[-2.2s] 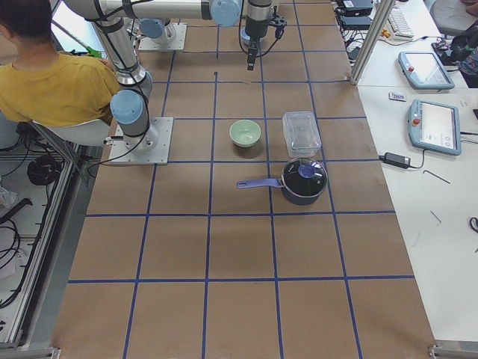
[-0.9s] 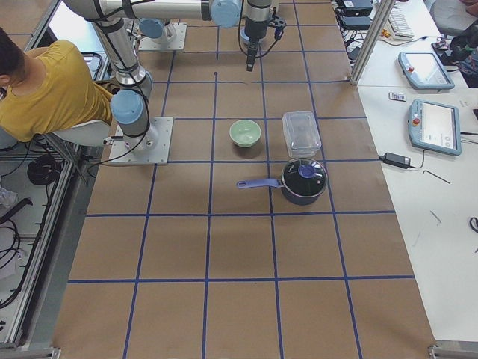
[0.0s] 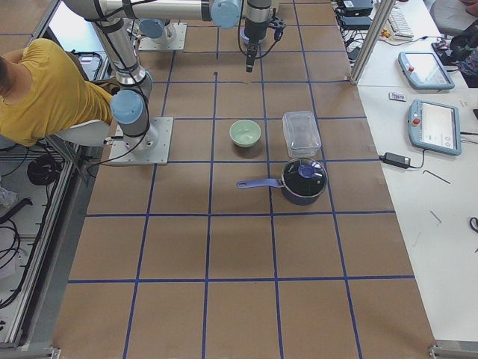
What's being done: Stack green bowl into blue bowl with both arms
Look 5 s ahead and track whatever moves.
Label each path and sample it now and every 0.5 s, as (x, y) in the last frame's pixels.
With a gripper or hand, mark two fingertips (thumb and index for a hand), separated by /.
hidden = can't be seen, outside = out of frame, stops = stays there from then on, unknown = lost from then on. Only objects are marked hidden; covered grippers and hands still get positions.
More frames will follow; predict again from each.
green bowl: (245, 133) (245, 133) (245, 133) (245, 133) (245, 133) (245, 133) (245, 133) (246, 132) (249, 130) (255, 121) (252, 105)
blue bowl: (252, 36) hidden hidden hidden (252, 36) (252, 36) (256, 41) (257, 55) (254, 70) (252, 74) (252, 74)
robot's left gripper: outside outside outside/(256, 2) (252, 12)/(254, 20) (250, 23)/(251, 30) (251, 28)/(250, 29) (255, 30)/(255, 30) (254, 50)/(254, 51) (249, 61)/(249, 62) (250, 60)/(251, 63) (260, 35)/(262, 43)
robot's right gripper: (252, 58)/(249, 72) (252, 59)/(249, 72) (249, 70)/(247, 83) (245, 97)/(244, 111) (241, 108)/(243, 121) (240, 114)/(243, 127) (239, 116)/(243, 128) (241, 123)/(242, 125) (245, 122)/(246, 122) (251, 112)/(251, 113) (254, 96)/(254, 97)

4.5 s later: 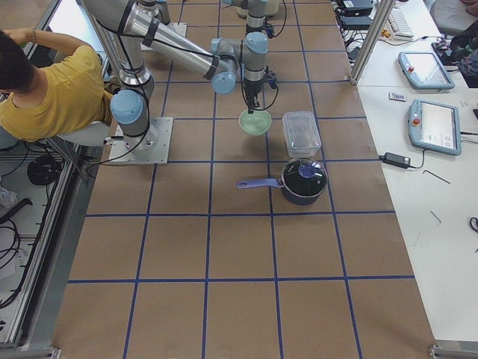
green bowl: (255, 122) (252, 106) (250, 90) (250, 76) (252, 63) (251, 63) (250, 64) (251, 66) stops
human hand on the right: outside outside (75, 39)/(79, 34) outside outside (86, 57)/(91, 52) outside outside outside outside outside
robot's left gripper: (249, 60)/(250, 63) (259, 37)/(262, 45) outside/(265, 6) outside stops
robot's right gripper: (251, 113)/(251, 114) (254, 97)/(254, 98) (253, 83)/(253, 84) (256, 65)/(255, 65) (258, 57)/(258, 57) (257, 57)/(256, 57) (258, 58)/(257, 59) (262, 56)/(256, 62) (269, 51)/(261, 60) (273, 53)/(270, 64) (266, 62)/(265, 74)

